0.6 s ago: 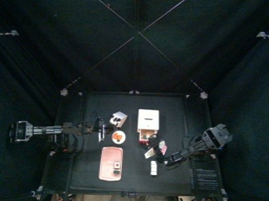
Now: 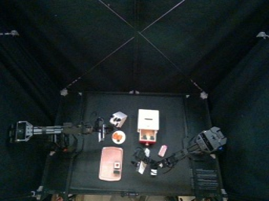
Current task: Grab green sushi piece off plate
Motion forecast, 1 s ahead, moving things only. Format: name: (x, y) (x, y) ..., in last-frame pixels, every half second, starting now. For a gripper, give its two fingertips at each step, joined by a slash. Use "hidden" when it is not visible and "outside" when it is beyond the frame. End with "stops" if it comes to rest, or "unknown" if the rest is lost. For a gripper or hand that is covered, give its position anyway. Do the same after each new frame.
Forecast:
robot's right gripper: (130, 159)/(134, 151) (125, 174)/(125, 165) (117, 177)/(117, 168)

